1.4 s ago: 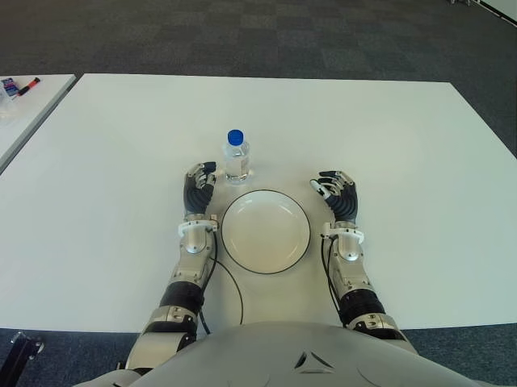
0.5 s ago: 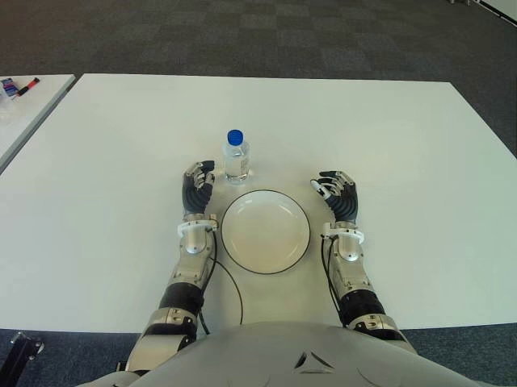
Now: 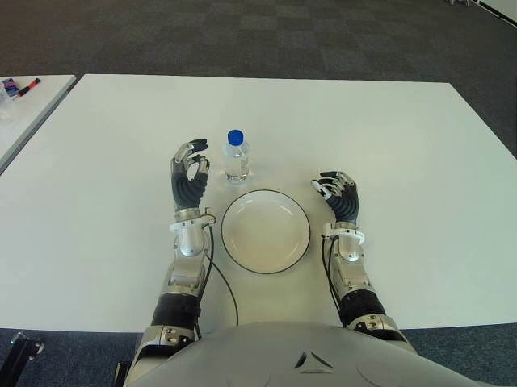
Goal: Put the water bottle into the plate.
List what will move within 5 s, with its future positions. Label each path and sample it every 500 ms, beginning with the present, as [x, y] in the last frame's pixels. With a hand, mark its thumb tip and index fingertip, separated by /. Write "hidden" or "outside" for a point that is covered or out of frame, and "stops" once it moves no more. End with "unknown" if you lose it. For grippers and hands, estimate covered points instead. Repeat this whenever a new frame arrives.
left robot hand: [204, 158]/[206, 141] [205, 159]/[207, 142] [206, 161]/[208, 143] [210, 161]/[207, 143] [219, 161]/[201, 141] [223, 161]/[204, 142] [221, 160]/[205, 143] [221, 160]/[204, 143] [221, 159]/[204, 143] [223, 159]/[204, 143] [227, 163]/[205, 142]

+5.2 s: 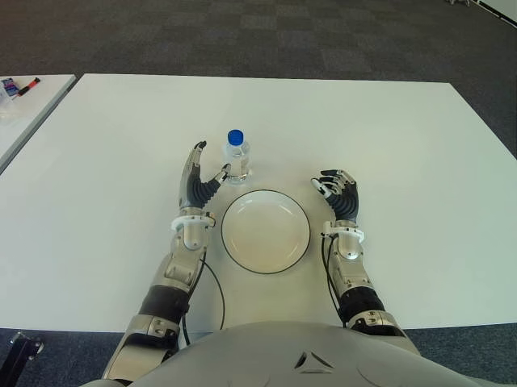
left robot hand: [229, 164]/[205, 142] [233, 170]/[203, 141] [237, 175]/[204, 142] [243, 178]/[213, 144] [248, 176]/[219, 141] [252, 174]/[225, 136] [255, 172]/[228, 133] [257, 168]/[230, 129] [260, 160]/[233, 122] [263, 150]/[237, 115] [263, 140]/[239, 107]

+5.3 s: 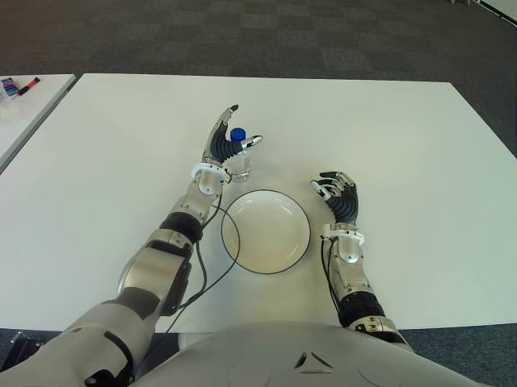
left robot hand: [263, 138]/[238, 106] [263, 139]/[238, 106] [263, 137]/[239, 105] [265, 137]/[241, 104] [268, 137]/[246, 104] [270, 140]/[250, 105] [271, 142]/[252, 105] [269, 144]/[251, 107] [268, 146]/[249, 109] [267, 149]/[248, 113] [265, 152]/[246, 119]

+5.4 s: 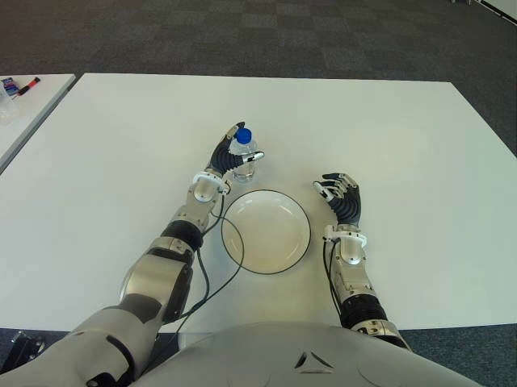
clear water bottle with blue cap: [244, 156] [247, 155] [247, 155] [247, 155] [246, 152] [240, 149] [240, 149] [240, 149] [240, 149] [239, 147] [238, 143]
left robot hand: [263, 155]/[244, 123] [264, 160]/[245, 129] [263, 162]/[245, 132] [263, 163]/[244, 134] [257, 157]/[240, 135] [249, 150]/[235, 133] [248, 150]/[235, 133] [249, 150]/[236, 133] [249, 150]/[236, 133] [248, 148]/[235, 130] [247, 144]/[233, 125]

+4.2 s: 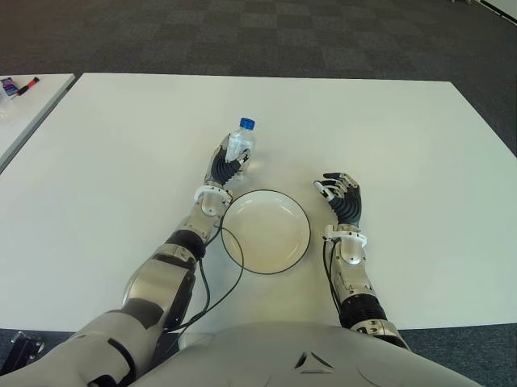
clear water bottle with blue cap: [240, 149] [239, 145] [238, 141] [235, 136] [233, 132] [232, 129] [231, 135] [230, 143] [230, 153] [235, 162] [241, 172]
left robot hand: [249, 150]/[236, 133] [247, 146]/[234, 128] [246, 142]/[232, 123] [243, 137]/[229, 118] [242, 134]/[226, 113] [241, 134]/[224, 109] [240, 140]/[223, 113] [238, 148]/[222, 121] [239, 157]/[223, 132] [244, 166]/[229, 140] [250, 175]/[236, 149]

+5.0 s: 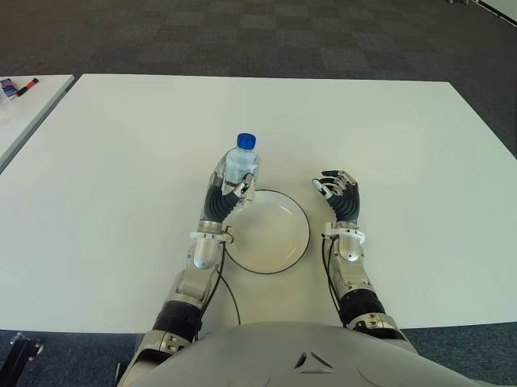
clear water bottle with blue cap: [241, 172] [246, 179] [252, 185] [253, 189] [254, 192] [255, 192] [257, 193] [257, 192] stops
white plate with dark rim: [266, 232] [266, 230] [266, 227] [263, 224] [262, 223] [261, 222] [259, 222] [260, 222] [262, 223] stops
left robot hand: [250, 175]/[236, 149] [256, 183]/[242, 156] [262, 191]/[249, 163] [263, 196]/[251, 167] [265, 198]/[252, 169] [265, 199]/[253, 169] [267, 199]/[254, 170] [267, 198]/[254, 169] [266, 197]/[253, 169] stops

